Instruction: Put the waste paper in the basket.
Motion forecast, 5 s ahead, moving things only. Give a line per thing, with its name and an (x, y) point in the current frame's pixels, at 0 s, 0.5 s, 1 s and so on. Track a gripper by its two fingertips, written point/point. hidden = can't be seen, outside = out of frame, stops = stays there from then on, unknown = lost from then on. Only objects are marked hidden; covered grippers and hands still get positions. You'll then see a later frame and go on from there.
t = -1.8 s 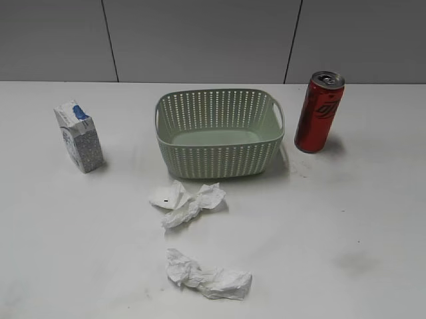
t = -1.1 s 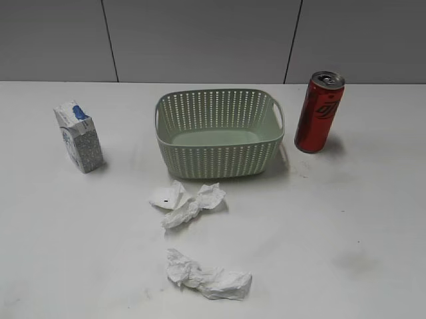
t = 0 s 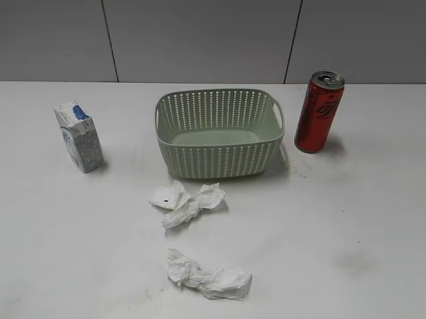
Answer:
crumpled white tissue: (208, 277) (208, 277) (208, 277) (208, 277) (208, 272) (210, 242) (216, 161) (220, 70) (216, 97) (221, 131) hidden
robot's left gripper: outside outside (20, 196)/(49, 228) (161, 232)/(179, 272) (176, 263)/(193, 300) (193, 276)/(195, 279) (206, 195)/(207, 197) (209, 79)/(210, 80) (196, 102)/(215, 118) (176, 67)/(206, 91) (44, 55)/(78, 70)

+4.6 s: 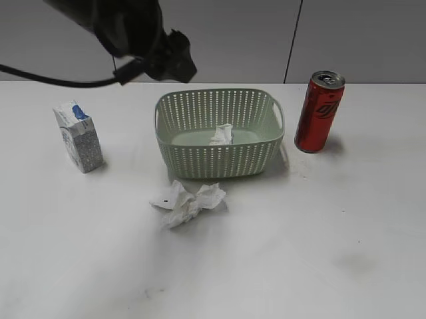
crumpled white tissue with black mark: (186, 204) (186, 204) (186, 204) (186, 204) (186, 204) (184, 200) (176, 187) (169, 174) (164, 169) (177, 115) (200, 71)
robot's left gripper: (163, 54)/(194, 77) (13, 55)/(48, 68) outside outside stops
robot's right gripper: outside outside (358, 161)/(393, 144) (193, 185)/(231, 171) (163, 207)/(200, 201) (166, 221)/(198, 215) (192, 215)/(192, 215) (190, 174)/(190, 174) (188, 181)/(188, 181) (190, 127)/(190, 127) (219, 85)/(219, 85)

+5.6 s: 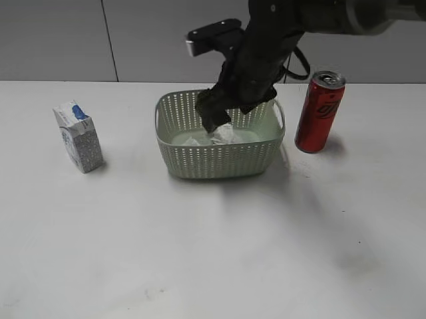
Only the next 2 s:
robot's right gripper: (212, 127)/(242, 110) (287, 41)/(323, 31) (384, 67)/(421, 63) outside outside

